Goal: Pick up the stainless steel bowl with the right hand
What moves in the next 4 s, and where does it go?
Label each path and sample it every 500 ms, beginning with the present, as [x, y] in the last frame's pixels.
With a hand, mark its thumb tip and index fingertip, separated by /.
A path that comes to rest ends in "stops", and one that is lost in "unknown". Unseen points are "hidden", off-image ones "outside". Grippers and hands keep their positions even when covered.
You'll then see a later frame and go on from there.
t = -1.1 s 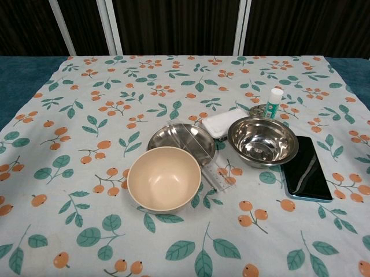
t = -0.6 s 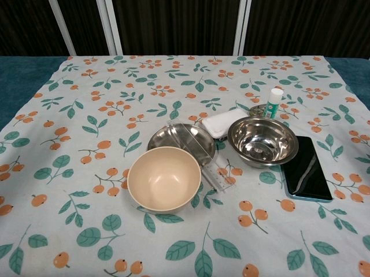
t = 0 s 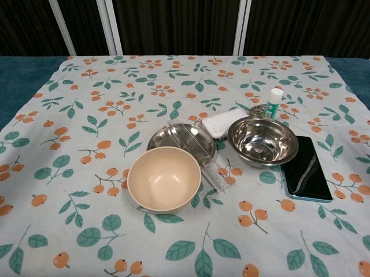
stainless steel bowl: [263, 142] [263, 142] [263, 142] [263, 142] [264, 142] [265, 142] [277, 140] [311, 110] [349, 33]
right robot hand: outside outside [349, 183]/[320, 137] [308, 181]/[284, 143] [281, 176]/[274, 156] [271, 167]/[271, 159] [281, 153]/[284, 148] [308, 130]/[311, 125] outside

